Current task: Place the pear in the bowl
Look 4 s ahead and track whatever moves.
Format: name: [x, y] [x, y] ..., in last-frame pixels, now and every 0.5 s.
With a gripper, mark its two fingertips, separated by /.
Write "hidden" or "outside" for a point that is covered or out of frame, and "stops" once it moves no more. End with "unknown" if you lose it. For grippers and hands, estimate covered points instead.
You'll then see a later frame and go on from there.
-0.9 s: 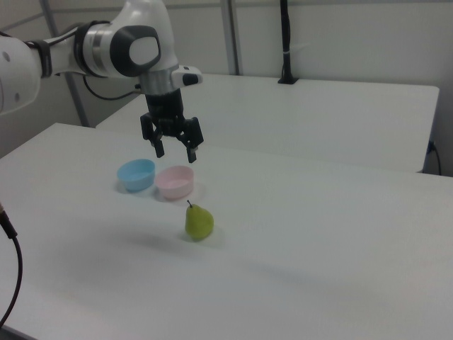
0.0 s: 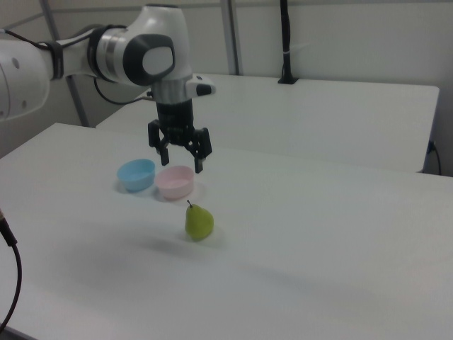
green pear: [199, 222] [199, 221] [198, 220] [198, 219] [186, 198] [173, 176] [175, 173] [178, 176] [176, 178]
gripper: [199, 173]/[168, 166] [209, 203]/[180, 197] [211, 224]/[182, 219] [209, 224]/[188, 221] [203, 181]/[183, 176] [180, 176]/[164, 170] [182, 183]/[167, 176] [179, 184]/[159, 175] [183, 171]/[158, 165]

